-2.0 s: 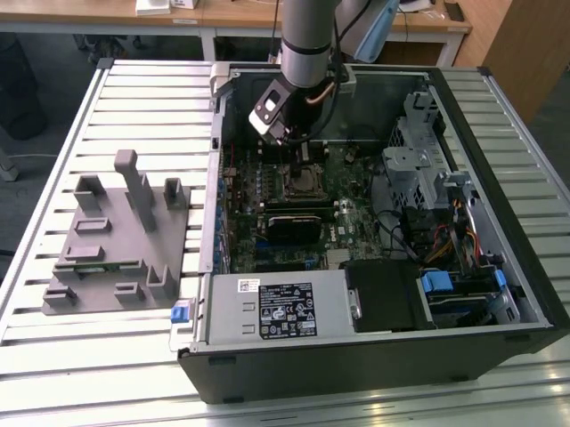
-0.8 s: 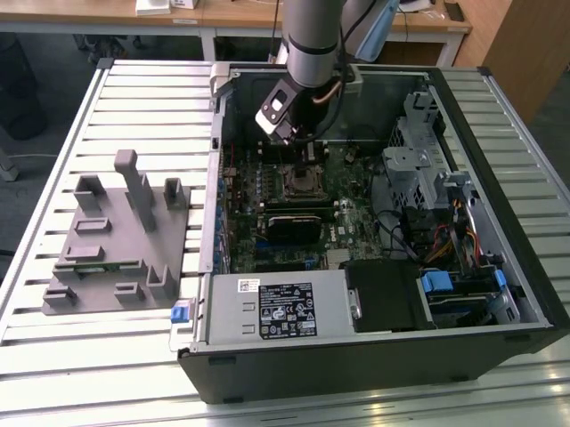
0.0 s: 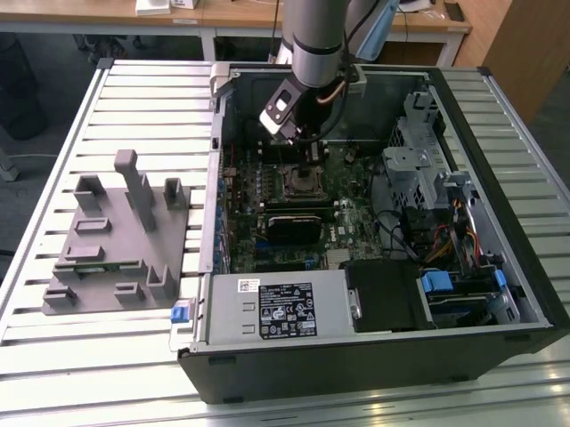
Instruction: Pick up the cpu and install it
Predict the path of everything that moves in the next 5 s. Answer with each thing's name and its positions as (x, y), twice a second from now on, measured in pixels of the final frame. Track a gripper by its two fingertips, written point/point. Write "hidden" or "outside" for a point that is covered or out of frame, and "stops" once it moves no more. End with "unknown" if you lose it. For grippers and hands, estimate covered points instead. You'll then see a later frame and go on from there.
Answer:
robot gripper: (302, 177)/(306, 177) (302, 173)/(307, 173) (303, 169)/(307, 169) (303, 165)/(308, 165) (304, 160)/(309, 160) (305, 154)/(309, 154) (306, 148)/(310, 148) (306, 143)/(311, 143) stops

